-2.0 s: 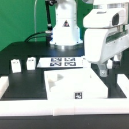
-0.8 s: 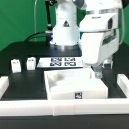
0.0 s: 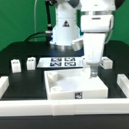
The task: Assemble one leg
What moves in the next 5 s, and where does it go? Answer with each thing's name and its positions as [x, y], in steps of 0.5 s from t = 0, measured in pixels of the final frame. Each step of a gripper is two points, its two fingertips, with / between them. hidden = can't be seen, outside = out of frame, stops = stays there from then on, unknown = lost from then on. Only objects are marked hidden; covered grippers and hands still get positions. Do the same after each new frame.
white square tabletop: [75, 84] [75, 84] [75, 84] [75, 84] [75, 84] [75, 85] [76, 85] [80, 86] [92, 86] [97, 87] [97, 87]
gripper: [95, 76]/[96, 69] [94, 72]/[87, 66] [91, 72]/[84, 66] [74, 75]/[69, 68] [73, 81]/[68, 73] [71, 79]/[70, 76] [71, 77]/[70, 77] [76, 78]/[75, 77] [87, 79]/[86, 78] [94, 79]/[93, 78] [95, 82]/[92, 76]

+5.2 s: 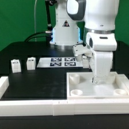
gripper: [95, 83]/[92, 75] [95, 83]/[91, 75] [96, 63]/[94, 57] [94, 61]/[96, 56] [92, 58]/[106, 56] [98, 58]/[115, 56] [95, 57]/[112, 56] [98, 59]/[113, 57] [99, 61]/[115, 59] [97, 62]/[113, 60] [97, 63]/[110, 61]

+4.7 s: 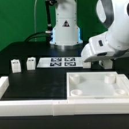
white table leg with tags: [105, 62] [104, 63] [104, 58] [106, 48] [108, 48] [110, 43] [110, 46] [112, 48] [116, 53] [121, 58] [124, 64]
gripper: [95, 63]/[111, 60] [99, 63]/[108, 61] [100, 63]/[107, 62] [102, 47]/[109, 46] [105, 48]/[112, 47] [105, 42]/[113, 41] [105, 45]/[113, 44] [105, 46]/[113, 45] [113, 54]/[121, 53] [112, 57]/[121, 56] [120, 66]/outside

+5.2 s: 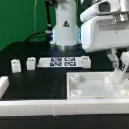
white square tabletop: [97, 87] [97, 87] [97, 86] [95, 86] [91, 86] [90, 85] stops
white table leg with tags: [126, 67] [123, 70] [125, 75] [123, 79] [115, 79] [113, 80] stops
gripper: [120, 67]/[128, 65] [116, 69]/[125, 68] [119, 73]/[128, 71] [119, 78]/[128, 76] [109, 80]/[118, 79] [103, 81]/[118, 79] [100, 81]/[121, 78] [101, 69]/[123, 66] [103, 75]/[124, 71] [106, 76]/[127, 70] [112, 76]/[122, 73]

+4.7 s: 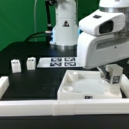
white square tabletop: [90, 85] [90, 85] [93, 86] [97, 87] [98, 88] stops
white table leg with tags: [113, 80] [114, 79] [116, 79] [120, 80] [123, 81] stops
gripper: [108, 78]/[126, 72] [112, 76]/[122, 73] [110, 76]/[122, 75] [115, 77]/[127, 78] [118, 76]/[127, 79] [114, 75]/outside [114, 77]/outside [114, 80]/outside [120, 78]/outside [118, 78]/outside [119, 77]/outside

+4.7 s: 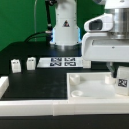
gripper: [118, 78]/outside [120, 77]/outside [114, 76]/outside [113, 79]/outside [113, 83]/outside [119, 82]/outside [117, 80]/[128, 80] [119, 78]/[128, 82] [117, 77]/outside [112, 78]/outside [110, 82]/outside

